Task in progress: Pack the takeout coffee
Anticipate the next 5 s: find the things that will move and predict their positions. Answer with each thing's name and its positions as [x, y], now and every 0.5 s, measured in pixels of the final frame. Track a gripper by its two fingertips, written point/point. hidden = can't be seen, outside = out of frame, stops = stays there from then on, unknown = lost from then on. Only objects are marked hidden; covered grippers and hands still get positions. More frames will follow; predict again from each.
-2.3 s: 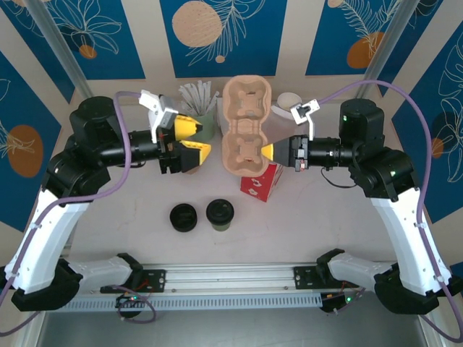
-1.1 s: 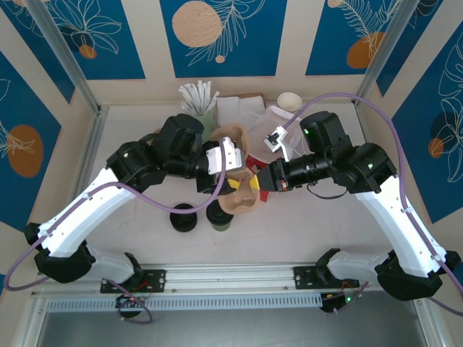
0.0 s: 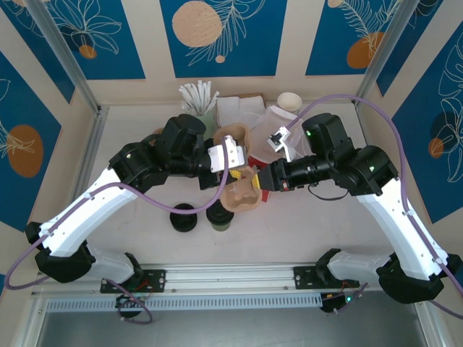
brown pulp cup carrier: [237, 168] [241, 164] [248, 160] [253, 157] [257, 157] [265, 163] [269, 175] [265, 178] [262, 179] stops
red and white paper bag: [271, 151] [271, 151] [271, 151] [270, 151] [272, 154] [274, 164] [269, 175] [266, 180] [266, 184] [266, 186] [269, 186]
robot's left gripper: [237, 161]/[239, 173] [239, 158]/[242, 170] [246, 152]/[250, 163] [251, 151]/[254, 161] [253, 149]/[257, 159] [266, 156]/[270, 166] [271, 171]/[273, 180] [266, 171]/[269, 180] [261, 175]/[263, 184] [262, 176]/[264, 184] [260, 180]/[262, 186]
robot's right gripper: [254, 183]/[256, 182] [290, 159]/[297, 161] [299, 143]/[308, 147] [293, 142]/[301, 147] [294, 146]/[294, 147] [296, 155]/[297, 155] [290, 165]/[290, 165] [286, 170]/[286, 170] [286, 173]/[287, 173] [286, 175]/[287, 175] [285, 177]/[285, 177]

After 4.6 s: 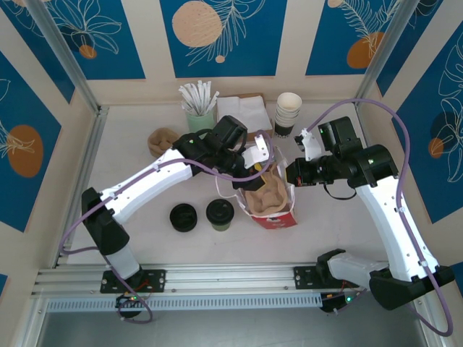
robot's right gripper: [286, 176]/[287, 176] [285, 177]/[285, 177] [284, 175]/[284, 175] [281, 178]/[282, 178] [285, 180]/[285, 180] [288, 179]/[288, 179] [293, 169]/[301, 173] [291, 210]/[297, 215] [281, 209]/[286, 216] [282, 203]/[284, 206] [284, 208]/[285, 208]

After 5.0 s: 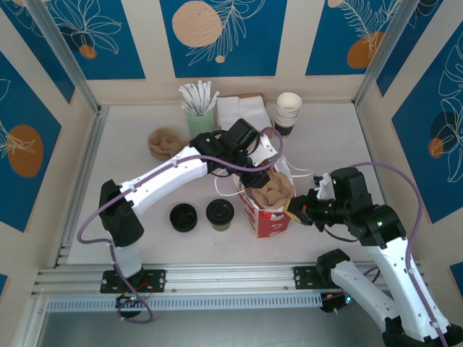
brown pulp cup carrier: [268, 176] [268, 179] [269, 180] [270, 182] [272, 183] [274, 184] [278, 186] [282, 188] [286, 190] [287, 193] [288, 195]
red and white paper bag: [265, 191] [266, 191] [269, 191] [272, 191] [273, 191] [275, 192] [278, 193] [281, 193] [284, 194] stops
robot's left gripper: [262, 176]/[266, 181] [263, 178]/[266, 183] [266, 179]/[269, 185] [266, 181]/[269, 188] [268, 184]/[271, 191] [272, 186]/[274, 192] [277, 187]/[279, 194] [280, 190]/[282, 196] [285, 193]/[287, 199] [284, 196]/[286, 203] [283, 198]/[285, 206]
robot's right gripper: [284, 208]/[285, 208] [285, 209]/[285, 210] [285, 208]/[285, 208] [286, 204]/[286, 204] [294, 190]/[301, 195] [295, 182]/[304, 188] [301, 184]/[306, 187] [310, 186]/[310, 186] [317, 188]/[318, 188] stops

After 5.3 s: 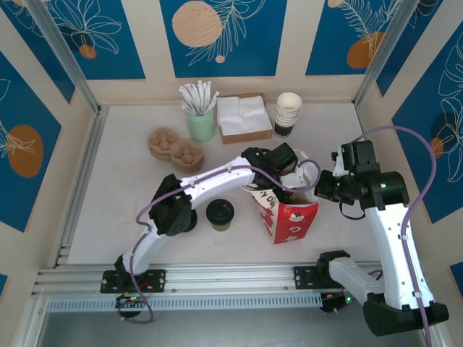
red and white paper bag: [287, 196] [287, 197] [285, 198] [287, 196] [290, 192] [293, 188] [293, 188] [292, 187] [292, 187] [287, 192] [284, 191]
robot's left gripper: [283, 200]/[285, 207] [282, 199]/[286, 211] [285, 191]/[291, 209] [291, 179]/[298, 198] [288, 147]/[301, 167] [243, 145]/[262, 164] [200, 157]/[221, 175] [196, 163]/[218, 183] [208, 162]/[230, 181] [203, 149]/[227, 166] [199, 148]/[225, 164]
robot's right gripper: [319, 188]/[319, 188] [320, 189]/[320, 189] [319, 191]/[320, 191] [321, 191]/[322, 192] [318, 187]/[318, 187] [314, 182]/[327, 189] [315, 168]/[329, 172] [310, 159]/[326, 162] [310, 164]/[310, 165] [306, 169]/[307, 169] [304, 172]/[305, 172]

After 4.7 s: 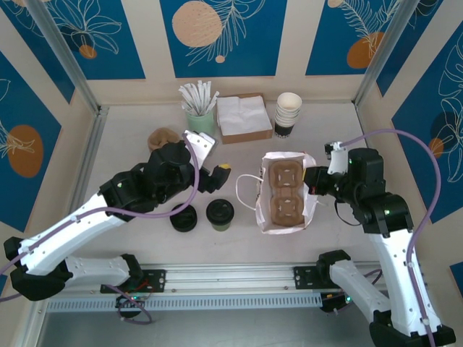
robot's left gripper: [200, 148]/[225, 164] [199, 148]/[225, 164] [197, 168]/[222, 182] [200, 182]/[223, 195] [203, 193]/[226, 208] [205, 201]/[228, 215] [207, 204]/[228, 215] [209, 207]/[228, 217] stops
robot's right gripper: [305, 171]/[306, 171] [303, 171]/[303, 171] [304, 171]/[305, 172] [313, 170]/[314, 170] [314, 171]/[320, 177] [319, 169]/[329, 179] stops

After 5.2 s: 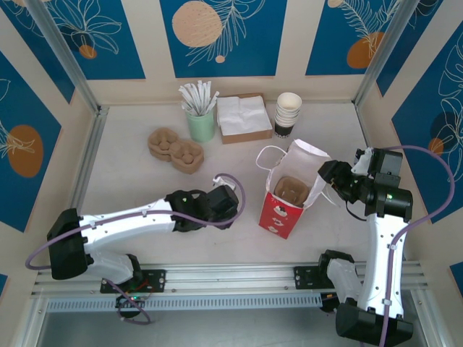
brown pulp cup carrier: [287, 199] [287, 199] [286, 199] [266, 199] [257, 198] stops
red and white paper bag: [292, 189] [292, 189] [291, 188] [272, 190] [262, 189] stops
green coffee cup with black lid: hidden [226, 187] [239, 153] [266, 155] [269, 169] [267, 171] [266, 169] [269, 166] [267, 171] hidden hidden
robot's left gripper: [213, 204]/[229, 213] [214, 181]/[232, 190] [221, 148]/[240, 159] [252, 146]/[270, 159] [255, 163]/[272, 174] [254, 161]/[271, 172] [255, 159]/[271, 169] [259, 152]/[276, 162] [259, 161]/[275, 169] [257, 168]/[273, 176] [256, 172]/[271, 180]
robot's right gripper: [322, 170]/[331, 180] [321, 170]/[330, 179] [317, 174]/[321, 179] [296, 181]/[296, 182] [287, 177]/[289, 179] [302, 163]/[308, 173] [301, 154]/[308, 163] [290, 153]/[298, 163] [293, 161]/[301, 171] [291, 162]/[299, 172] [286, 167]/[291, 171]

